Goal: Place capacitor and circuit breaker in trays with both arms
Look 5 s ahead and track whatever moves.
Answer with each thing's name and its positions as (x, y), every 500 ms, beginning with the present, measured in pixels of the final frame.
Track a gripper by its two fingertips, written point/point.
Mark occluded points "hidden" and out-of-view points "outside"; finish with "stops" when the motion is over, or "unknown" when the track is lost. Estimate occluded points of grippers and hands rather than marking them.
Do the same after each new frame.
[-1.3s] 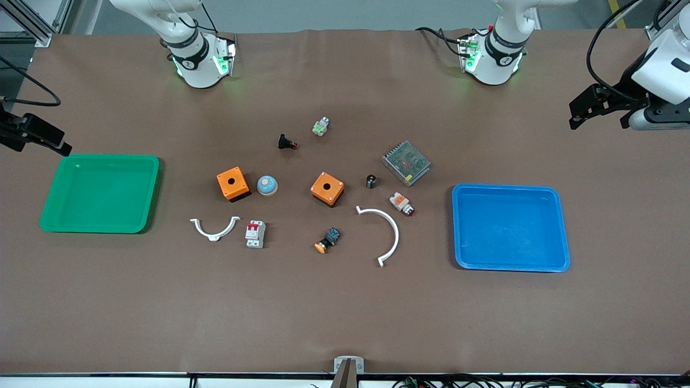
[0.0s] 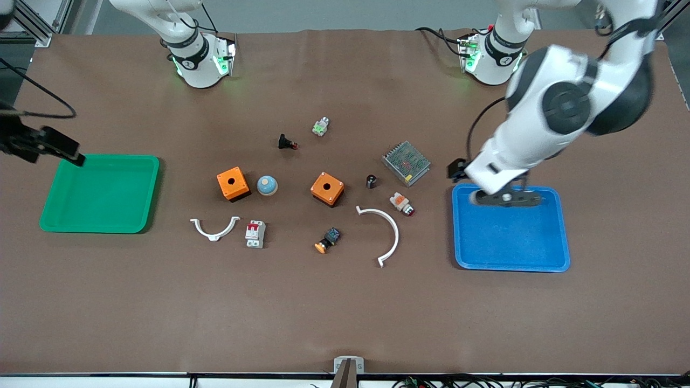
white circuit breaker with red switch: (256, 234) (256, 234) (256, 234) (256, 234) (256, 234) (256, 230) (206, 217) (137, 201) (80, 188) (91, 191) (93, 192)
small black cylindrical capacitor: (371, 181) hidden hidden hidden hidden hidden hidden hidden (515, 226) stops
robot's left gripper: (454, 180)/(491, 181) (379, 183)/(409, 179) (366, 180)/(387, 176) (362, 181)/(378, 177) (365, 181)/(375, 178) (388, 197)/(399, 194) (464, 212)/(476, 210) (517, 223)/(528, 222) (513, 225)/(523, 224) (509, 227)/(525, 225) (514, 235)/(544, 232)
robot's right gripper: (41, 160)/(83, 163) (146, 195)/(185, 191) (215, 218)/(248, 219) (234, 232)/(263, 233) (245, 235)/(266, 236) (251, 231)/(263, 232) (197, 213)/(211, 214) (73, 194)/(87, 194) (68, 189)/(80, 189) (81, 190)/(93, 190) (82, 190)/(94, 191)

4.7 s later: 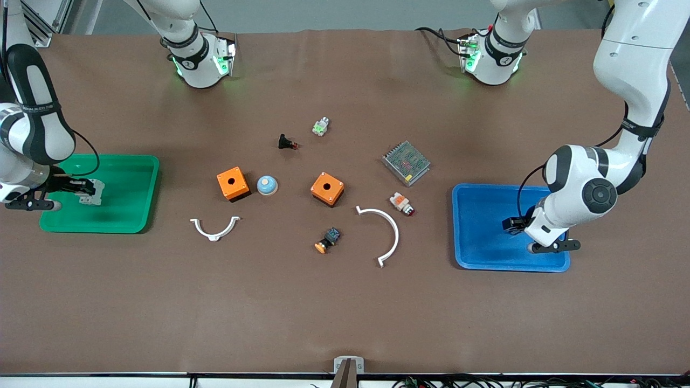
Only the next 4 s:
robot's left gripper: (508, 228)/(530, 226) (531, 238)/(563, 235) (563, 216)/(604, 212) (589, 159)/(635, 154) (572, 132)/(619, 130) (555, 123)/(599, 120) (569, 115)/(615, 115) (575, 109)/(621, 109) (572, 107)/(619, 107)
robot's right gripper: (80, 191)/(92, 191) (81, 190)/(95, 191) (53, 182)/(83, 183) (59, 162)/(95, 164) (61, 154)/(101, 157) (25, 151)/(70, 155) (19, 153)/(65, 157) (12, 153)/(58, 157) (9, 153)/(54, 157)

